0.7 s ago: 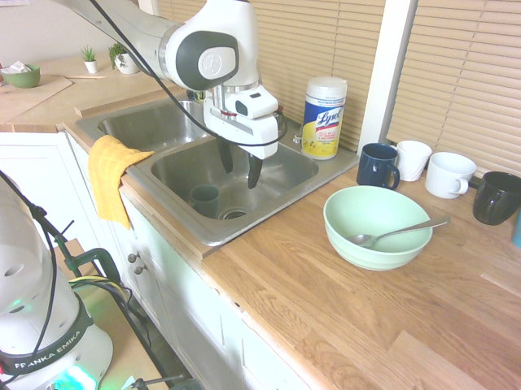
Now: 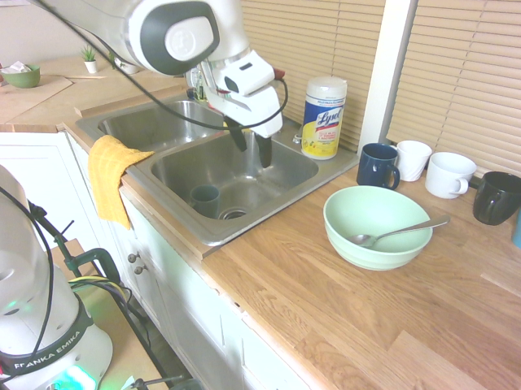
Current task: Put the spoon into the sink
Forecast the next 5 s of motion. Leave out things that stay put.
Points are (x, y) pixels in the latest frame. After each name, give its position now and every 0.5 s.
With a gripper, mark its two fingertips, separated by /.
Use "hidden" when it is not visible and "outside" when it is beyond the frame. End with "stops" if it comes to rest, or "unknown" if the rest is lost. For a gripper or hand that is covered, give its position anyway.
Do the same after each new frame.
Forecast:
metal spoon: (397, 232) (397, 232) (397, 232) (398, 232) (398, 230) (397, 228) (403, 224) (408, 215) (406, 162) (322, 119) (258, 149)
gripper: (335, 182)/(309, 161) (399, 222)/(373, 187) (466, 272)/(442, 231) (505, 293)/(483, 251) (507, 286)/(491, 256) (505, 278)/(498, 264) (508, 271)/(507, 270) (519, 249)/(519, 249) outside (382, 106)/(382, 106) (313, 151)/(313, 151)

